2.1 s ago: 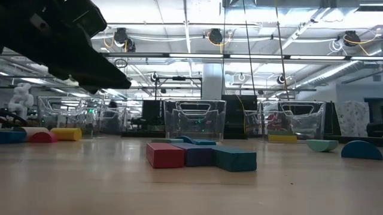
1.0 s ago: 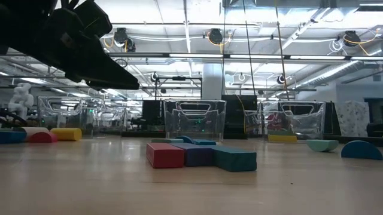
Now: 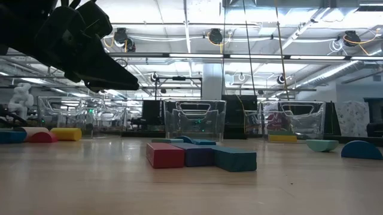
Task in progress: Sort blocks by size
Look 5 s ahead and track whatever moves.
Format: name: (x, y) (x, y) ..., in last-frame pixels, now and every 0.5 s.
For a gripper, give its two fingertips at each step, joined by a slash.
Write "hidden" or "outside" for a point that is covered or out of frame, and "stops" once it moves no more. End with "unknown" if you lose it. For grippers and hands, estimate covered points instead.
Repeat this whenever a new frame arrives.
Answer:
red rectangular block: hidden (366, 86) (336, 88) (306, 90) (275, 92) (280, 121) (281, 131) (278, 139) stops
robot's left gripper: (138, 85)/(136, 80) (139, 85)/(138, 81) (138, 86)/(138, 81) (138, 87)/(137, 81) (136, 90)/(135, 85) (130, 101)/(129, 97) (129, 102)/(128, 98) (130, 101)/(130, 98) (130, 102)/(130, 98) (132, 99)/(133, 96) (135, 99)/(137, 96)
robot's right gripper: outside (377, 93)/(379, 95) (297, 73)/(299, 75) (264, 76)/(266, 78) (276, 98)/(277, 99) (283, 130)/(285, 130) (284, 129)/(288, 129) (284, 99)/(290, 100) (299, 59)/(300, 66) (377, 67)/(364, 77) outside

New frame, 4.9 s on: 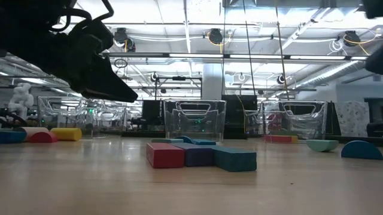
pink rectangular block: hidden hidden hidden hidden hidden (368, 117) (328, 112) (294, 81) (280, 70) (278, 83) (280, 107)
robot's right gripper: outside outside outside outside outside (348, 113)/(338, 114) (302, 109)/(297, 108) (272, 65)/(271, 66) (263, 62)/(264, 63) (268, 78)/(271, 78) (272, 105)/(275, 105)

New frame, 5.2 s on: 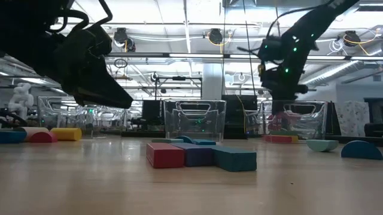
pink rectangular block: (281, 117) (283, 124) (285, 132) (287, 139) stops
green rectangular block: hidden hidden hidden hidden hidden hidden hidden hidden hidden (309, 76) (291, 87)
robot's right gripper: (275, 115)/(278, 115) (274, 129)/(278, 129) (274, 115)/(280, 115) (293, 89)/(295, 92) (323, 66)/(318, 75) outside outside outside outside (301, 74)/(298, 77) (258, 72)/(260, 73)

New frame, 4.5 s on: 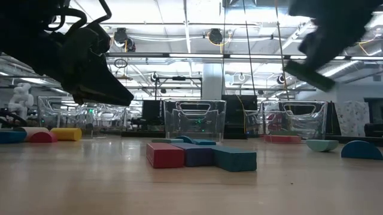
green rectangular block: (309, 76) (291, 87) (278, 102) (280, 125) (280, 132) stops
robot's left gripper: (130, 102)/(132, 98) (130, 102)/(132, 98) (126, 102)/(127, 98) (126, 103)/(127, 98) (125, 115)/(125, 111) (142, 106)/(140, 104) (145, 108)/(146, 105) (162, 96)/(163, 96) (183, 99)/(179, 103) (201, 94)/(195, 98) (212, 122)/(201, 128)
robot's right gripper: (301, 74)/(298, 77) (258, 72)/(260, 73) (274, 103)/(277, 102) (277, 128)/(280, 128) (273, 118)/(278, 116) (262, 82)/(266, 85) (245, 77)/(241, 79) (258, 97)/(249, 96) (278, 94)/(267, 95) (292, 97)/(278, 98) (300, 103)/(286, 103)

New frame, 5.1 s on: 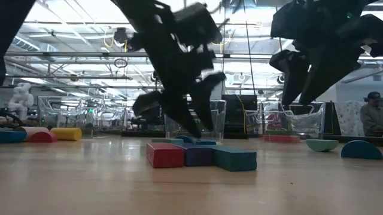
blue rectangular block: (203, 144) (204, 140) (209, 140) (213, 144) (220, 124) (228, 104) (240, 75) (253, 53) (257, 47) (255, 50) (254, 53)
robot's left gripper: (211, 133)/(200, 139) (198, 140)/(185, 143) (195, 151)/(183, 153) (192, 154)/(185, 156) (207, 120)/(204, 120) (214, 109)/(212, 110) (233, 72)/(232, 71) (236, 69)/(235, 68) (244, 60)/(245, 59) (241, 65)/(240, 64) (241, 65)/(240, 64)
robot's right gripper: (300, 103)/(286, 103) (301, 105)/(287, 105) (292, 105)/(281, 104) (282, 101)/(274, 101) (251, 78)/(249, 81) (251, 70)/(251, 68) (265, 52)/(265, 54) (266, 49)/(264, 55) (266, 48)/(262, 53) (261, 45)/(260, 49) (260, 46)/(259, 50)

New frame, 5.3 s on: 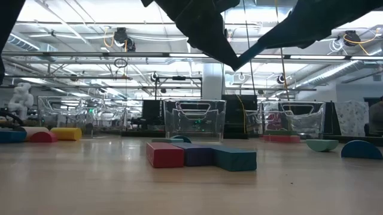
blue rectangular block: (254, 51) (257, 49) (284, 82) (281, 105) (295, 122) (305, 135) stops
purple rectangular block: (193, 154) (193, 154) (193, 154) (193, 154) (193, 154) (193, 154) (193, 154) (193, 154) (193, 153) (198, 152) (201, 152)
pale green half-round block: (168, 144) (168, 144) (168, 144) (168, 144) (168, 144) (168, 144) (168, 144) (166, 144) (157, 144) stops
robot's left gripper: (240, 66)/(240, 64) (223, 78)/(227, 78) (210, 80)/(214, 77) (178, 106)/(179, 106) (172, 106)/(168, 105) (171, 104)/(145, 112) (174, 142)/(131, 157) (153, 152)/(114, 165) (175, 135)/(138, 150) (174, 136)/(138, 149) (192, 122)/(163, 129)
robot's right gripper: (259, 44)/(258, 46) (262, 43)/(264, 44) (285, 78)/(287, 76) (281, 99)/(284, 98) (277, 102)/(284, 102) (262, 76)/(267, 81) (266, 61)/(268, 72) (268, 59)/(269, 70) stops

